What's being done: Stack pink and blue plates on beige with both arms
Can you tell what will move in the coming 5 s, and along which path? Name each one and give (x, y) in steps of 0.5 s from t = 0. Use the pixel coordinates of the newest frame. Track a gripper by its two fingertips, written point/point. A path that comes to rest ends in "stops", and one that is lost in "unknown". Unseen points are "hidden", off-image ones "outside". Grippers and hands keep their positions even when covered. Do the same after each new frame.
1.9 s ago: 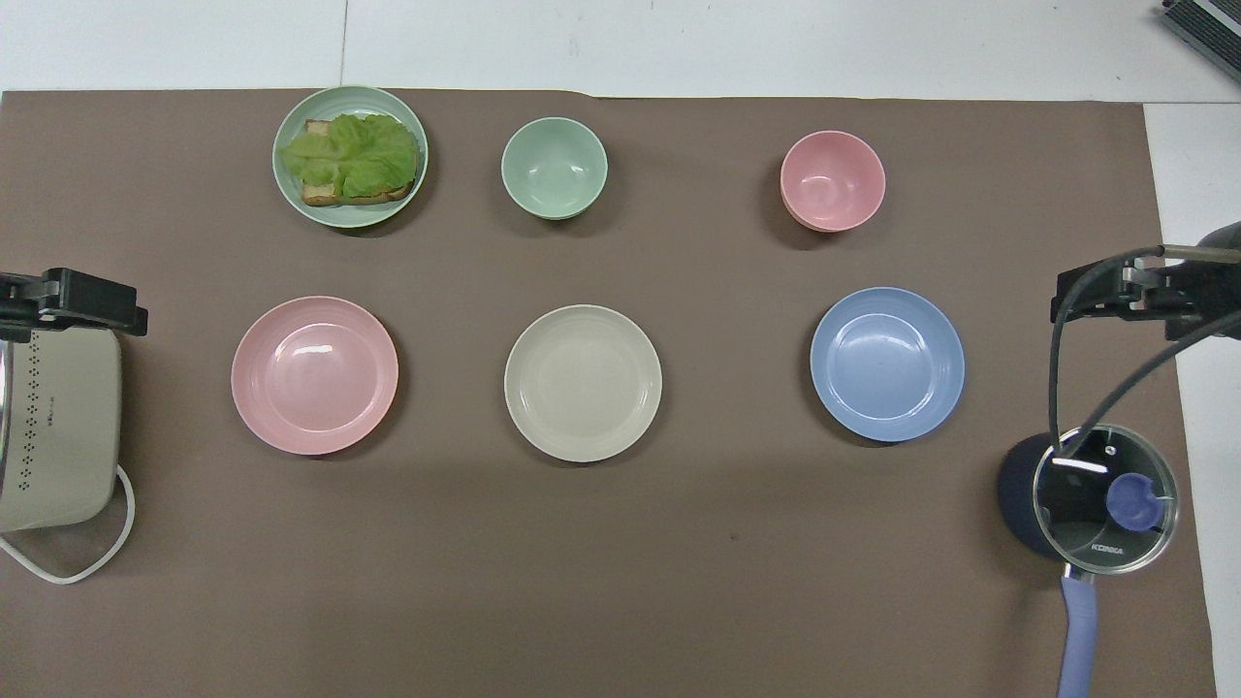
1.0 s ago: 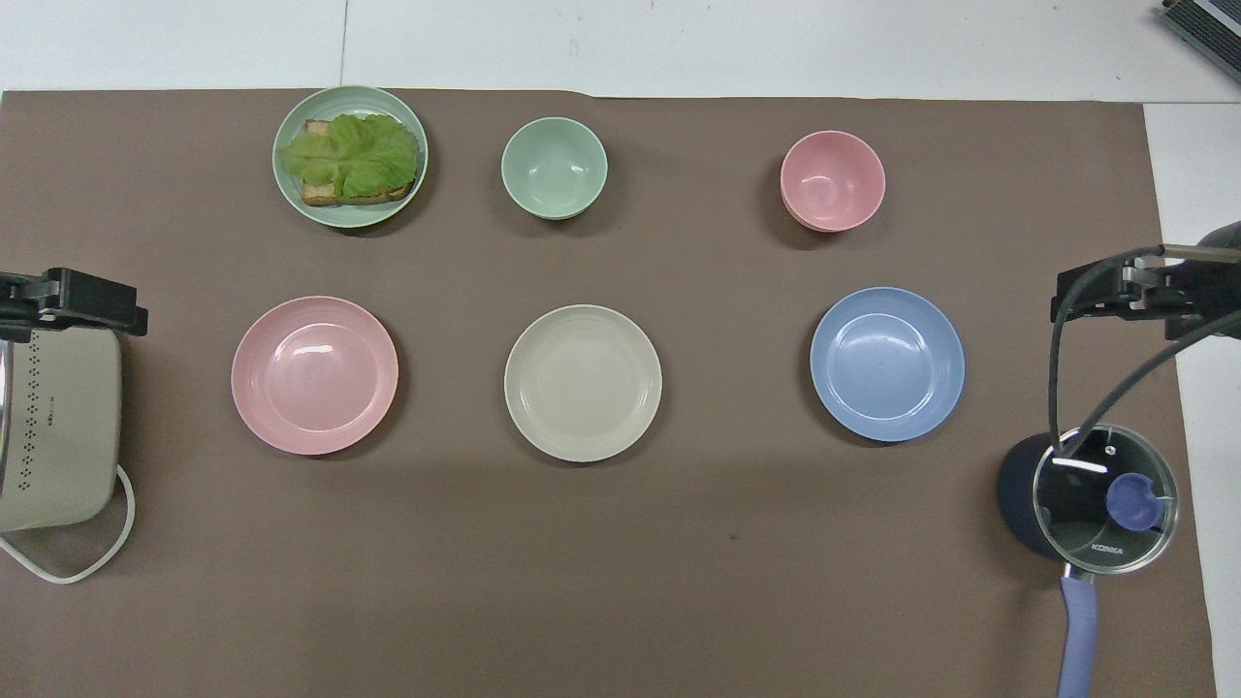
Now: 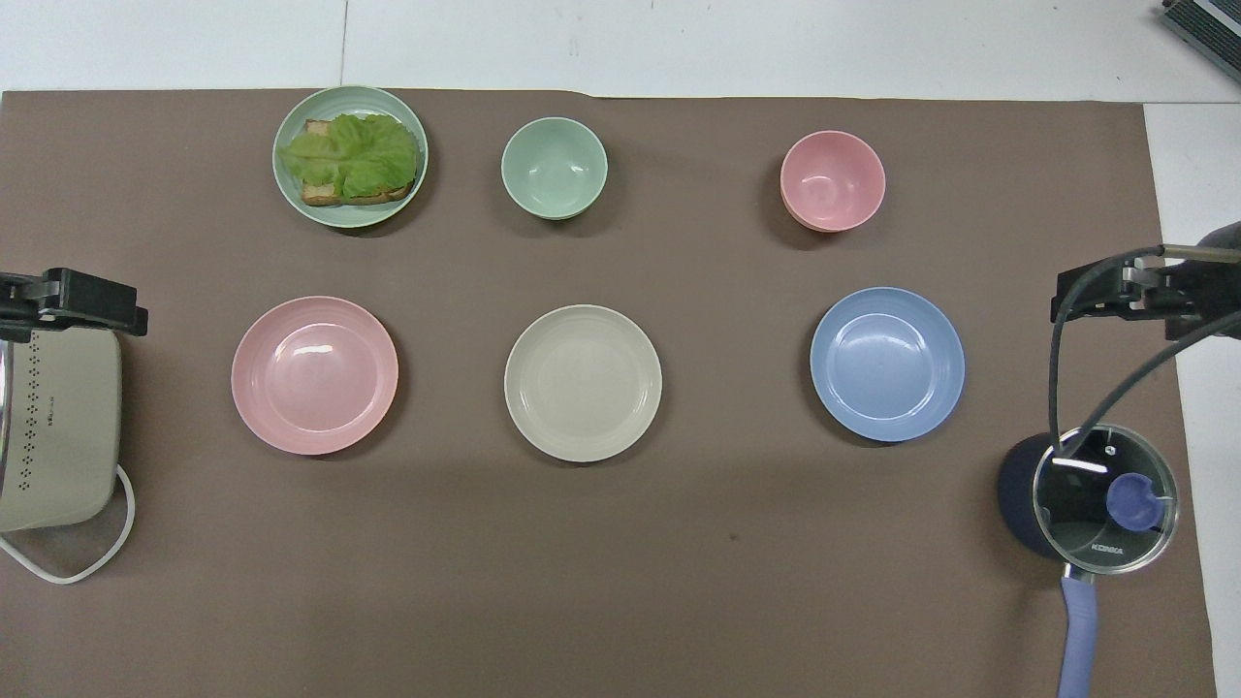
robot's left gripper: (129, 316)/(16, 324) (129, 316)/(16, 324) (129, 316)/(16, 324) (119, 315)/(5, 325) (114, 315)/outside (76, 314)/outside (74, 314)/outside (64, 314)/outside (56, 315)/outside (69, 324)/outside (123, 328)/(27, 347)

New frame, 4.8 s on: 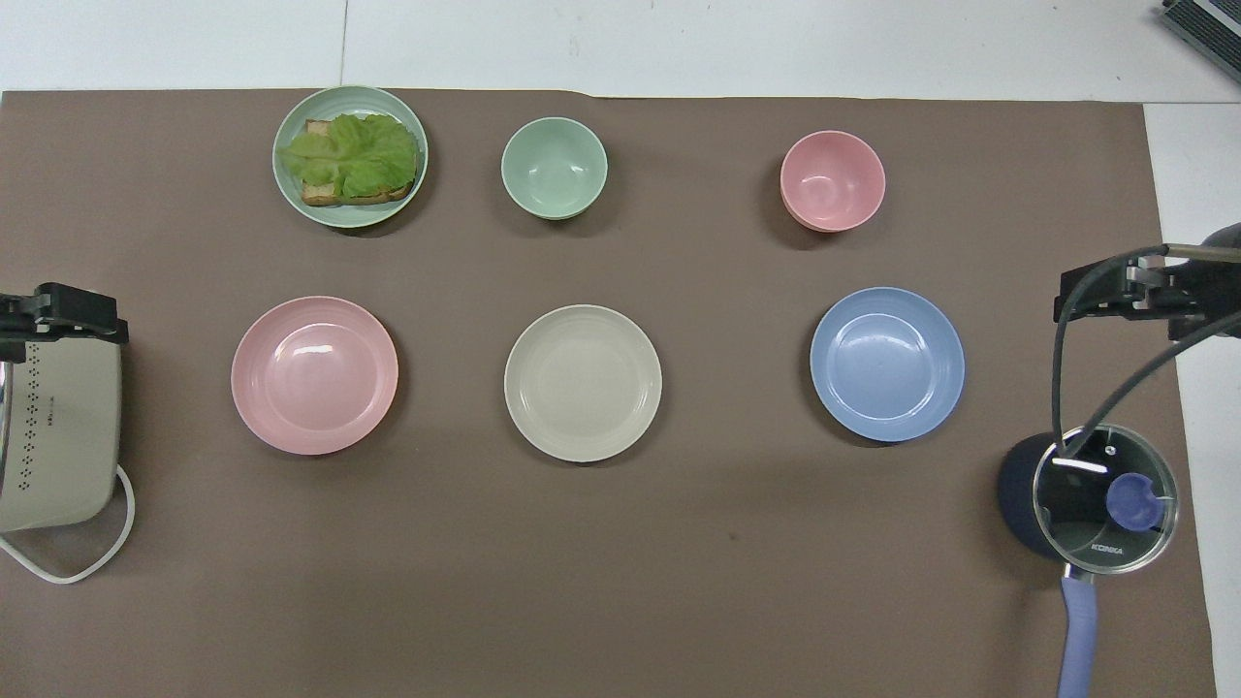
pink plate: (314, 374) (314, 374) (314, 374) (314, 374) (314, 374) (314, 375) (312, 375) (316, 366) (348, 355) (532, 370) (562, 375)
robot's left gripper: (106, 326)/(5, 344) (189, 346)/(105, 362) (229, 357)/(154, 371) (241, 365)/(168, 378) (250, 379)/(196, 389) (227, 383)/(225, 384) (222, 380)/(220, 380) (217, 370)/(215, 370) (331, 367)/(329, 368) (442, 382)/(440, 382) (484, 387)/(482, 387)

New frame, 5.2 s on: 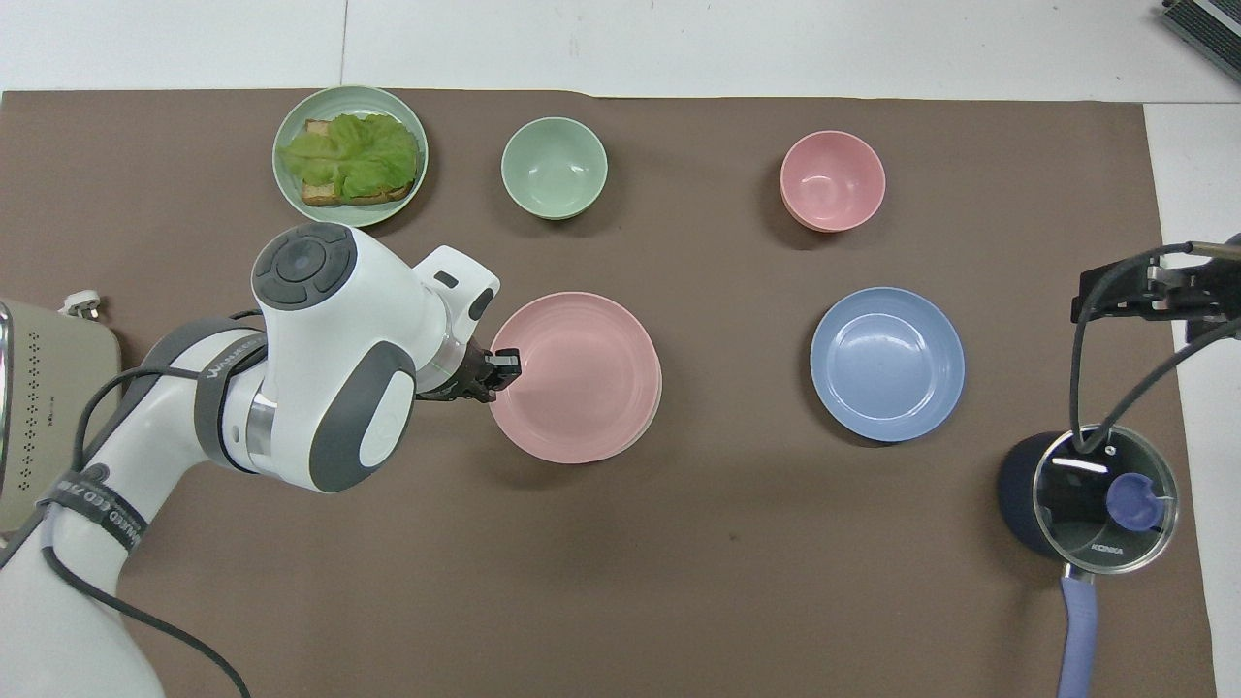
robot's left gripper: (486, 387)/(483, 388) (492, 395)/(489, 396) (502, 398)/(500, 399) (503, 401)/(501, 401) (514, 397)/(499, 400) (532, 386)/(464, 399) (390, 338)/(309, 350) (178, 329)/(72, 343) (111, 340)/outside stops
robot's right gripper: (1191, 329)/(1083, 310) (1191, 329)/(1083, 310) (1193, 329)/(1085, 310) (1193, 330)/(1085, 311) (1193, 330)/(1085, 311) (1194, 329)/(1086, 310) (1199, 315)/(1095, 298) (1106, 326)/(1020, 316) (1017, 334)/(948, 329) (991, 360)/(926, 355) (974, 363)/(932, 360)

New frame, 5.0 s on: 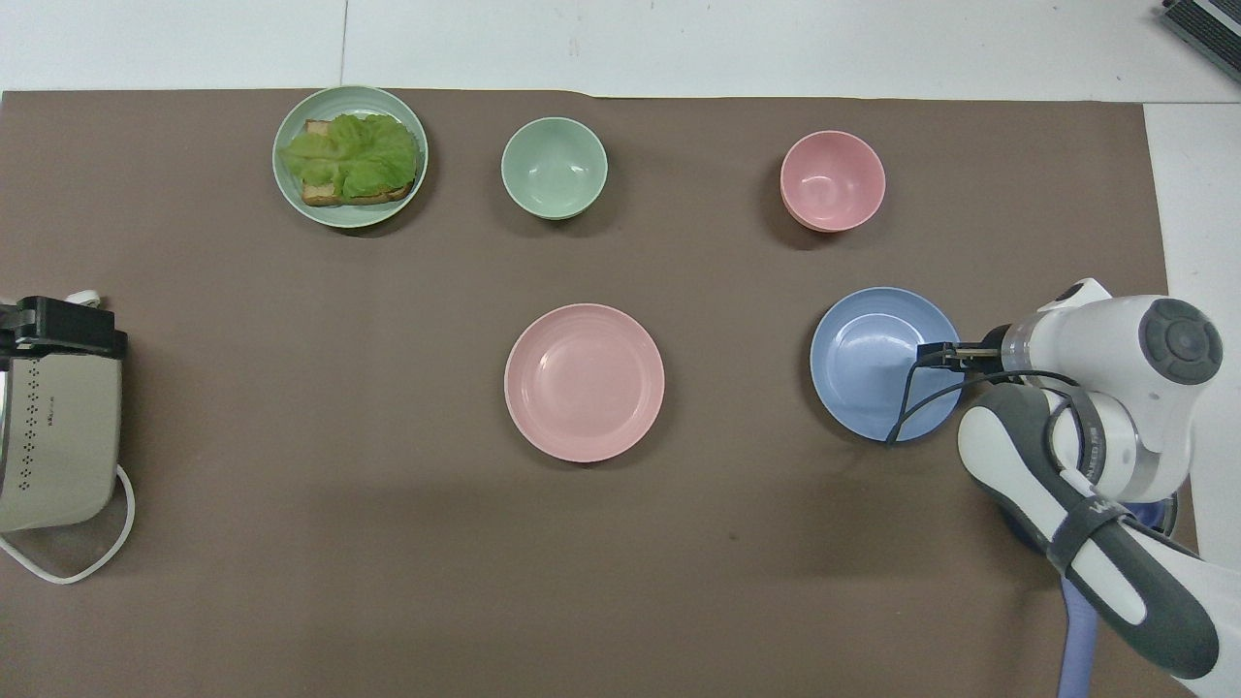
blue plate: (886, 364) (885, 361) (864, 352) (799, 337) (681, 340) (620, 368) (591, 389) (586, 390) stops
robot's right gripper: (976, 363)/(931, 360) (959, 358)/(949, 357) (941, 347)/(936, 346) (878, 332)/(874, 332) (762, 327)/(758, 327) (685, 368)/(680, 369) (666, 380)/(662, 380) (666, 375)/(661, 375) (687, 356)/(641, 358) (818, 313)/(749, 300) (1024, 342)/(940, 322)

